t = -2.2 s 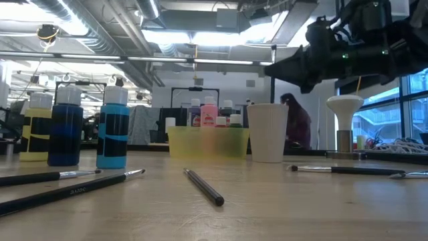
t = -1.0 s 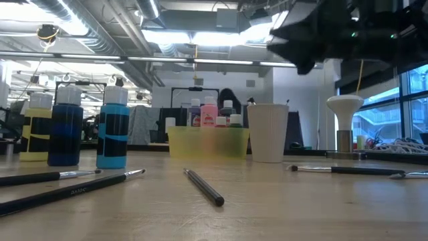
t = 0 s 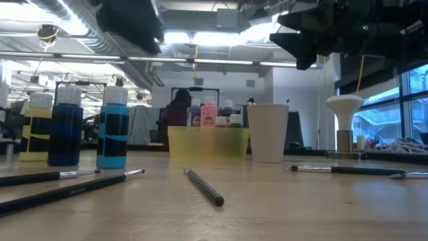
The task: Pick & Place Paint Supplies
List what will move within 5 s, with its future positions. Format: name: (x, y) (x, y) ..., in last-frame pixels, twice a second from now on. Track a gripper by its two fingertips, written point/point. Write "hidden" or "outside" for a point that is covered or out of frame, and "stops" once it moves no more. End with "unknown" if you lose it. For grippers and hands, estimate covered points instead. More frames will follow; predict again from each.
turquoise paint bottle: (113, 128) (113, 128) (113, 128) (113, 128) (113, 128) (113, 128) (113, 128) (113, 128) (114, 128) (115, 128) (129, 110)
robot's left gripper: (157, 55)/(163, 43) (147, 77)/(149, 66) (133, 90)/(138, 80) (123, 87)/(128, 75) (124, 89)/(129, 79) (120, 88)/(124, 77) (116, 97)/(120, 89) (117, 108)/(121, 103) (116, 109)/(119, 105) (118, 108)/(120, 106) (124, 108)/(126, 106)
robot's right gripper: (277, 19)/(269, 36) (277, 20)/(269, 36) (276, 20)/(269, 36) (276, 22)/(268, 38) (276, 22)/(268, 38) (276, 23)/(268, 39) (276, 23)/(268, 40) (276, 25)/(268, 41) (276, 27)/(268, 43) stops

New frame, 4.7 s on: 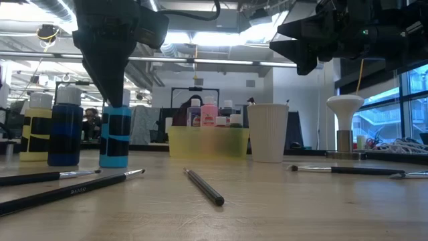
turquoise paint bottle: (116, 128) (138, 98) (161, 68) (182, 74) (196, 105) (193, 131) (193, 135) stops
robot's left gripper: (119, 108)/(121, 106) (125, 108)/(128, 106) (148, 52)/(152, 48) (177, 58)/(183, 55) (192, 99)/(199, 98) (189, 120)/(196, 121) (190, 120)/(198, 121) (189, 120)/(199, 121) (188, 112)/(200, 112) (167, 69)/(179, 62) (140, 43)/(155, 29)
robot's right gripper: (276, 29)/(268, 45) (276, 30)/(268, 45) (276, 31)/(268, 47) (276, 31)/(268, 46) (277, 42)/(269, 56) (278, 40)/(269, 54) (278, 39)/(269, 54) (278, 41)/(269, 56) (278, 43)/(269, 58) (283, 40)/(271, 56) (283, 36)/(271, 54)

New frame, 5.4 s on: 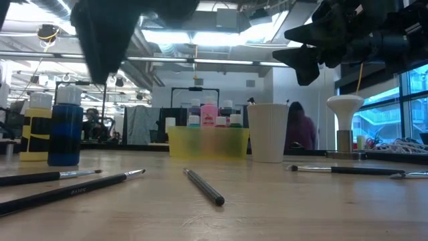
black brush with silver ferrule: (45, 177) (45, 177) (45, 177) (45, 177) (46, 177) (48, 178) (49, 178) (49, 177) (64, 174) (73, 164) (115, 88)
black brush with white lettering: (70, 191) (70, 191) (70, 191) (70, 191) (70, 191) (70, 191) (70, 191) (70, 191) (82, 191) (89, 191) (85, 188)
robot's left gripper: (105, 84)/(116, 74) (107, 133)/(116, 138) (108, 147)/(114, 154) (99, 165)/(106, 174) (96, 171)/(102, 179) (100, 176)/(103, 180) (105, 177)/(107, 179) (116, 178)/(116, 178) (143, 170)/(143, 170) (147, 163)/(147, 163) (186, 69)/(186, 69)

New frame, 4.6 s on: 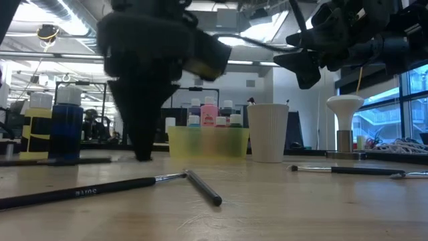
black brush with silver ferrule: (72, 161) (126, 70) hidden hidden hidden hidden hidden hidden (314, 17) (292, 31) (276, 56)
robot's left gripper: (152, 153)/(152, 153) (196, 42)/(196, 42) outside outside outside outside outside outside outside outside outside
robot's right gripper: (284, 40)/(272, 59) (287, 18)/(273, 39) outside outside outside outside outside outside outside (282, 6)/(282, 7) (259, 44)/(260, 44)

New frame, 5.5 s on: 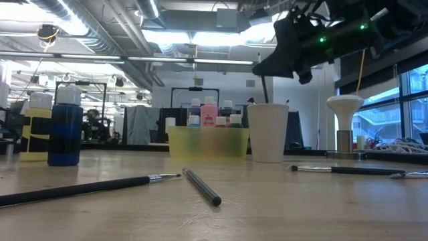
black brush with silver ferrule: (263, 82) (266, 88) (263, 109) (261, 129) stops
robot's right gripper: (252, 71)/(253, 71) (253, 77)/(254, 77) (254, 78)/(255, 79) (264, 14)/(262, 19) outside outside outside outside outside outside outside

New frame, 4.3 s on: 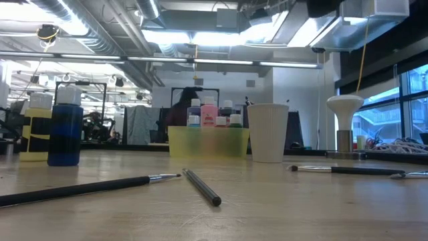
robot's right gripper: outside outside outside outside outside outside outside/(303, 17) (302, 91)/(288, 98) (298, 153)/(285, 149) (295, 174)/(283, 165) (300, 178)/(290, 174)

